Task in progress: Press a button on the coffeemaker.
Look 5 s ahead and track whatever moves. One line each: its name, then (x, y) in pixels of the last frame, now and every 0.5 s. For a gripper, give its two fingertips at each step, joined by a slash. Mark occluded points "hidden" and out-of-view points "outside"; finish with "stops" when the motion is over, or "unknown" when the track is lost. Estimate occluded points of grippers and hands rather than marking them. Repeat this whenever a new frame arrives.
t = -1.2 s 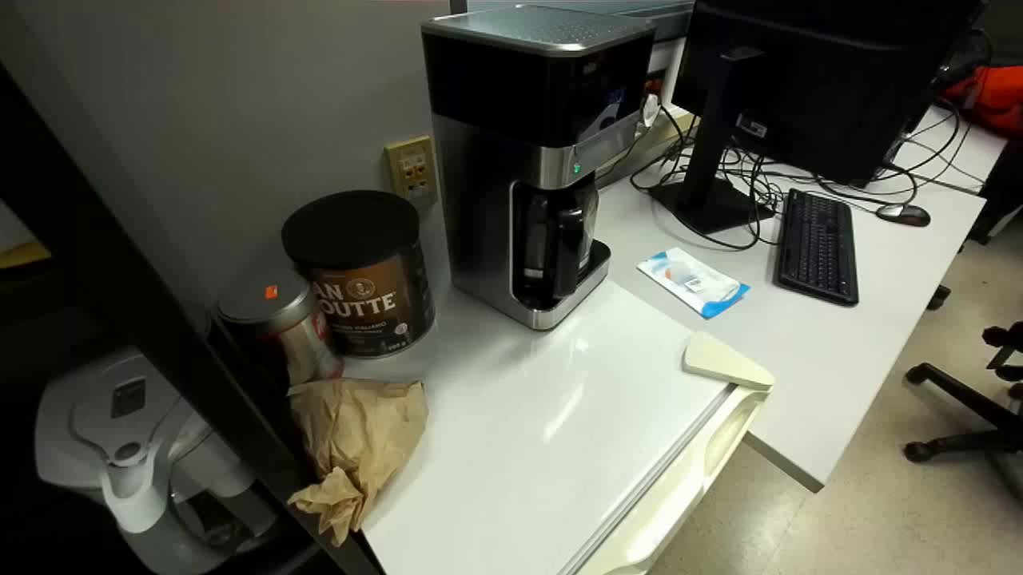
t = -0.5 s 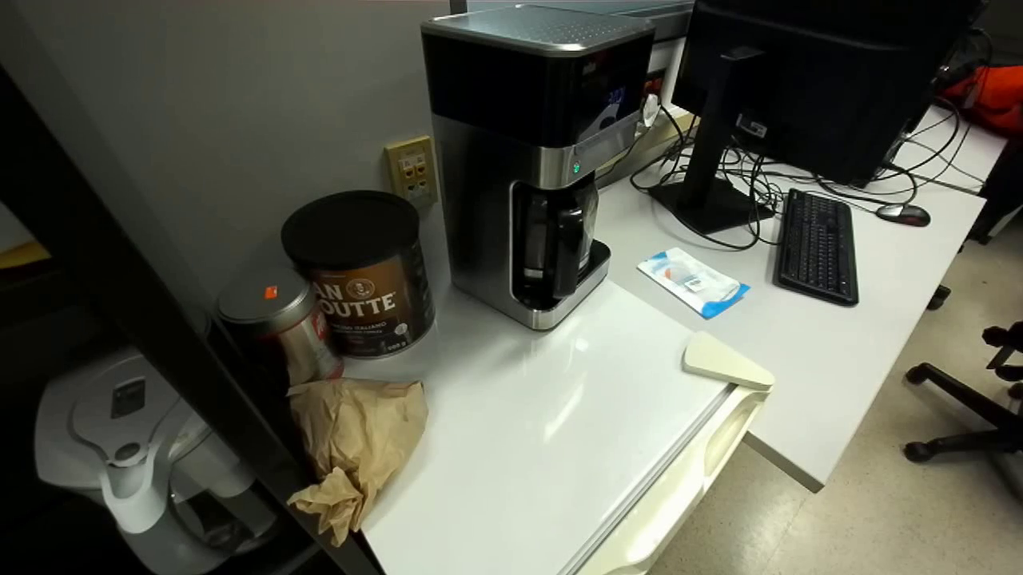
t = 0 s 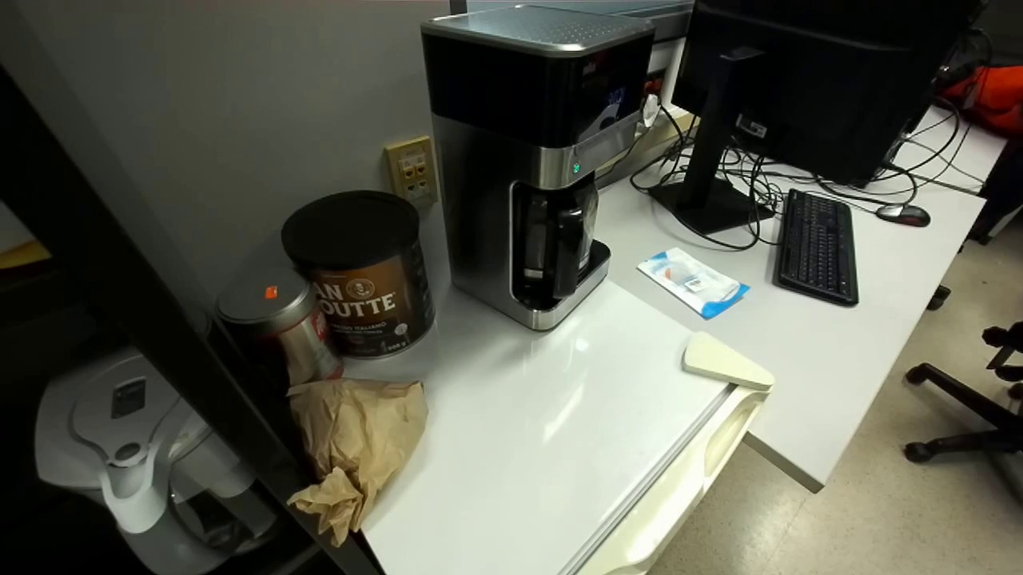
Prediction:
black robot gripper: outside outside outside (861, 82)/(866, 77) (782, 101)/(787, 97) (720, 119)/(725, 114) (684, 129)/(689, 125) (660, 133)/(664, 129) (641, 136)/(646, 133) (628, 138)/(633, 135) (620, 144)/(625, 141)

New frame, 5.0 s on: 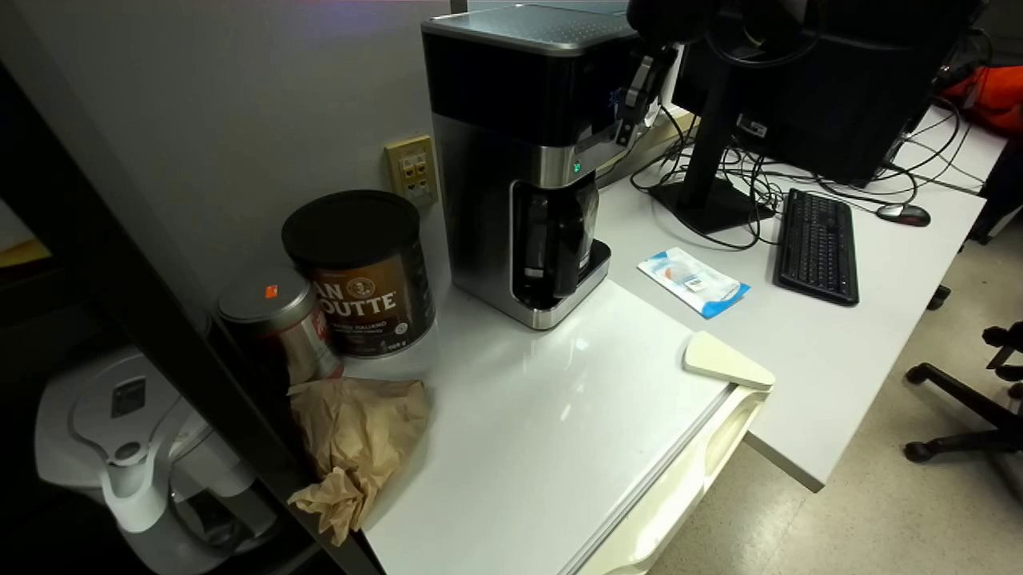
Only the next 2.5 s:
black robot gripper: (620, 144)/(625, 141) (618, 139)/(622, 136) (615, 134)/(620, 131) (629, 132)/(633, 129) (653, 131)/(658, 128) (667, 131)/(671, 128)

